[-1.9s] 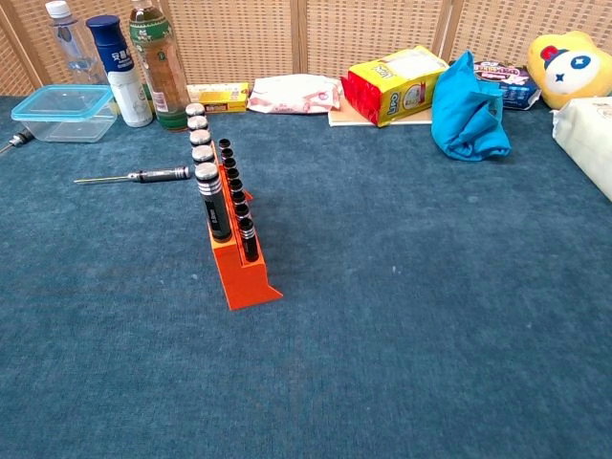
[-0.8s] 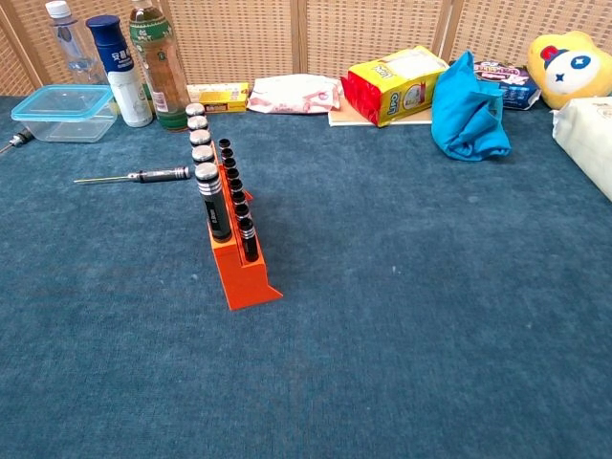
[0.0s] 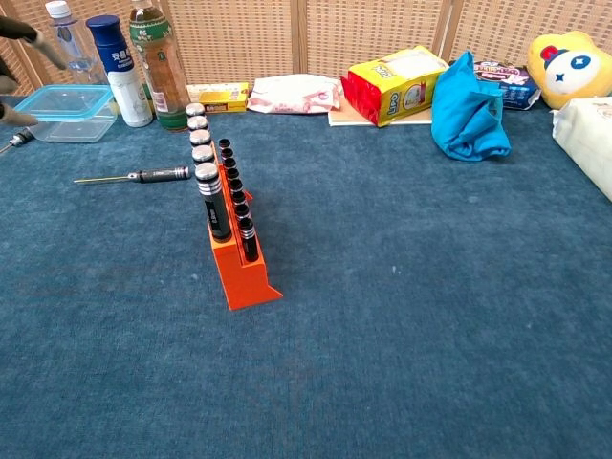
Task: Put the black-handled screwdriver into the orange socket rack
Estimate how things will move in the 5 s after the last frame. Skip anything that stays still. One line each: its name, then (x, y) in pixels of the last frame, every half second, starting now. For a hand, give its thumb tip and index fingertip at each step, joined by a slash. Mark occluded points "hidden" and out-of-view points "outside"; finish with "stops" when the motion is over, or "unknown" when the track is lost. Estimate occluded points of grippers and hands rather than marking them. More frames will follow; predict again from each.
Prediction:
five-fingered robot hand: (35, 121)/(64, 67) (85, 139)/(108, 100) (123, 159)/(138, 128) (138, 179)/(153, 142) (147, 198)/(166, 155) (154, 200)/(176, 151) (153, 203)/(179, 150) (151, 211)/(181, 162) (144, 218)/(175, 171) (132, 213)/(166, 166) (137, 186)/(169, 146)

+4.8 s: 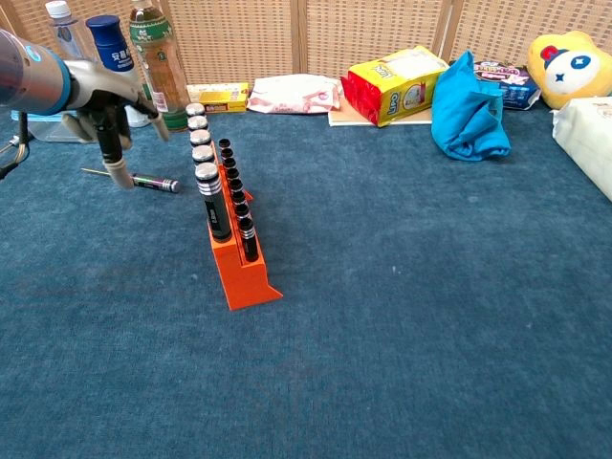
five-fingered robot hand: (128, 186)/(166, 139) (149, 185)/(172, 158) (149, 185)/(170, 165) (149, 187)/(173, 169) (149, 189)/(172, 174) (153, 189)/(174, 177) (155, 189)/(175, 178) (160, 191)/(179, 179) (161, 193)/(181, 180) (162, 193)/(178, 184) (160, 191)/(176, 184)

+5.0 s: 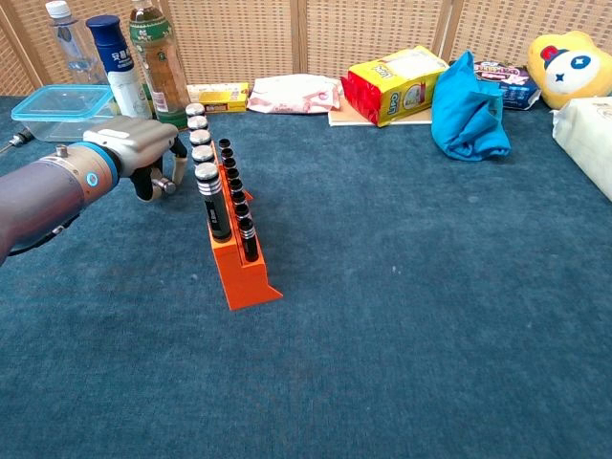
black-handled screwdriver: (143, 172) (131, 151) (122, 113) (122, 72) (118, 34) (123, 36) (138, 57) (155, 70) (160, 80) (163, 84) (173, 92)
five-fingered robot hand: (160, 191)/(176, 184) (143, 155)/(160, 147) (99, 97)/(118, 83) (86, 45)/(105, 27) (72, 10)/(94, 2) (73, 0)/(98, 0) (93, 6)/(116, 1) (114, 25)/(136, 7) (122, 39)/(143, 18) (125, 43)/(146, 23) (141, 51)/(160, 32)

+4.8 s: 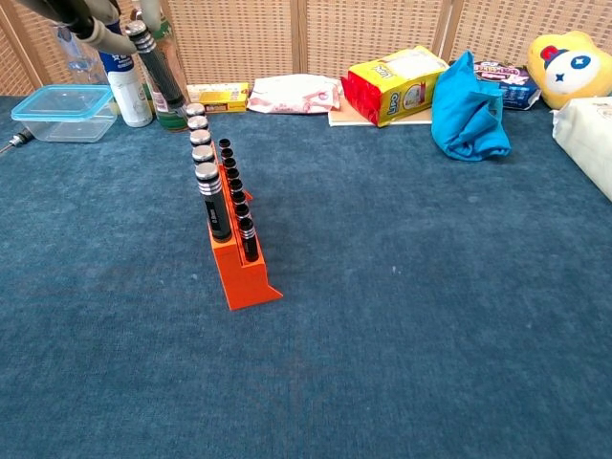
black-handled screwdriver: (168, 88) (180, 98) (185, 99) (189, 112) (192, 120) (192, 126) (192, 134) stops
five-fingered robot hand: (134, 48)/(154, 28) (151, 55)/(170, 38) (157, 57)/(176, 41) (165, 73)/(184, 58) (170, 79)/(188, 66) (170, 88)/(187, 74) (168, 98)/(186, 83) (168, 100)/(185, 87) (171, 100)/(189, 85) stops

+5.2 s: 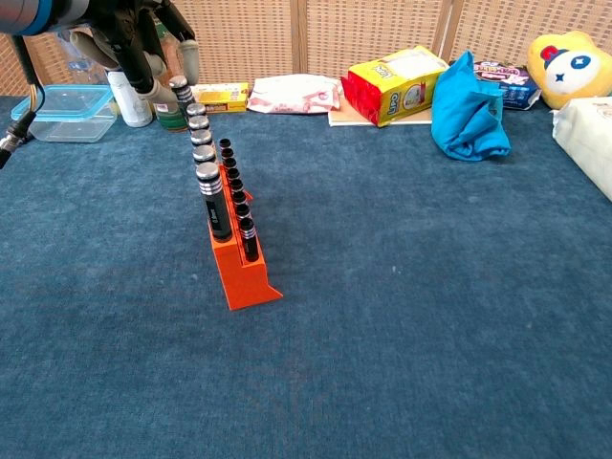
black-handled screwdriver: (195, 132) (193, 137) (195, 137) (208, 137) stops
five-fingered robot hand: (175, 98)/(192, 82) (174, 103)/(191, 90) (175, 101)/(193, 87) (175, 104)/(195, 85) (176, 86)/(200, 68) (185, 94)/(210, 77) (190, 99)/(217, 78) (194, 89)/(223, 66) (196, 98)/(226, 75) (178, 95)/(208, 74) (171, 125)/(234, 61)

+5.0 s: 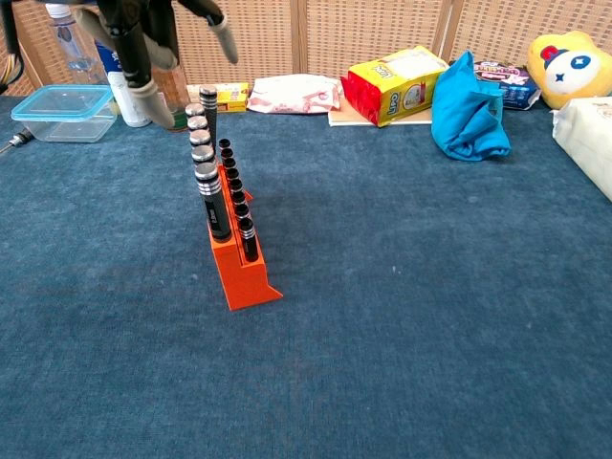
five-fingered robot hand: (171, 125)/(234, 61) (281, 2)/(202, 43) (286, 53)/(207, 67) (279, 67)/(236, 55) (278, 85)/(232, 84) (281, 88)/(242, 92) (268, 89)/(228, 96) (253, 91)/(214, 99) (254, 60)/(217, 74) outside outside

